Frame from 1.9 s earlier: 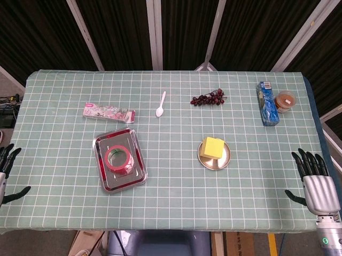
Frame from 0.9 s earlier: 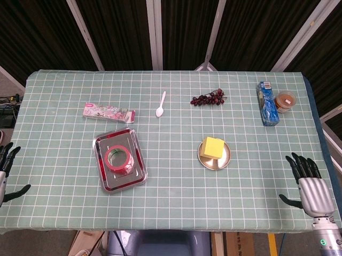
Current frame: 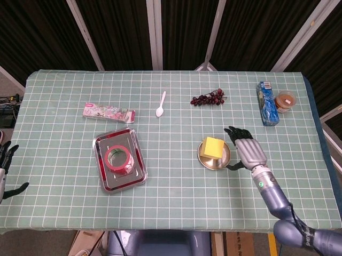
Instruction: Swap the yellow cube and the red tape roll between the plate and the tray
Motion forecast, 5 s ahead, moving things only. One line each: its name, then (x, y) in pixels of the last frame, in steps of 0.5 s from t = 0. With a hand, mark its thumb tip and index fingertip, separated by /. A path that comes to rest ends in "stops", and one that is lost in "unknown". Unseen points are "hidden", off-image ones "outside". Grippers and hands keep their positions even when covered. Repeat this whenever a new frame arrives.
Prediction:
yellow cube: (212, 148) (212, 148) (212, 150) (198, 142) (181, 139) (169, 140) stops
left robot hand: (28, 183)/(18, 145) (22, 182)/(9, 144) (20, 181)/(7, 143) (21, 181)/(7, 143) (20, 181)/(6, 143) (20, 180)/(6, 142) (29, 179)/(20, 140) (60, 174)/(60, 136) (105, 173)/(115, 139) (115, 173)/(128, 142) (114, 172)/(127, 145)
right robot hand: (227, 166)/(224, 129) (206, 165)/(203, 131) (210, 161)/(208, 139) (196, 153)/(193, 130) (178, 150)/(176, 128) (167, 150)/(162, 125) (189, 152)/(183, 115) (257, 181)/(261, 142) (268, 195)/(276, 155) (271, 195)/(280, 155) (271, 194)/(282, 154)

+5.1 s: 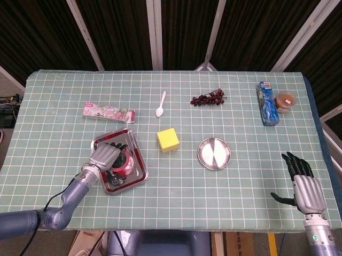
yellow cube: (168, 140) (168, 140) (168, 140) (168, 140) (168, 140) (168, 140) (168, 140) (168, 142) (166, 140) (132, 133) (118, 153)
red tape roll: (118, 159) (133, 157) (173, 174) (176, 175) stops
left robot hand: (114, 172)/(127, 146) (128, 172)/(142, 143) (167, 186)/(183, 161) (169, 187)/(189, 158) (167, 162)/(184, 130) (158, 149)/(170, 117) (166, 156)/(178, 127) (169, 155)/(181, 131) (168, 150)/(177, 131) (136, 142)/(144, 121) (120, 161)/(128, 140)
right robot hand: (271, 194)/(282, 154) (271, 191)/(284, 153) (276, 189)/(291, 151) (280, 189)/(296, 151) (278, 190)/(293, 152) (282, 189)/(297, 152) (283, 189)/(299, 152) (283, 188)/(299, 152) (283, 188)/(301, 152) (281, 188)/(298, 152) (280, 189)/(296, 152)

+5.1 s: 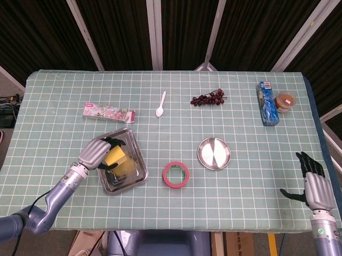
red tape roll: (176, 175) (176, 175) (176, 175) (176, 175) (176, 175) (176, 175) (185, 166) (201, 152) (214, 152) stops
left robot hand: (117, 164)/(125, 144) (112, 175)/(124, 149) (73, 163)/(75, 130) (48, 176)/(44, 143) (40, 176)/(35, 143) (41, 174)/(35, 142) (41, 174)/(35, 142) (40, 174)/(33, 141) (36, 173)/(29, 141) (37, 173)/(29, 141) (38, 178)/(31, 144)
right robot hand: (280, 189)/(296, 153) (281, 190)/(297, 153) (258, 186)/(262, 146) (203, 195)/(189, 159) (178, 201)/(162, 167) (177, 190)/(163, 159) (183, 181)/(174, 155) (198, 167)/(191, 140) (212, 165)/(205, 138) (218, 164)/(211, 130) (243, 168)/(242, 131)

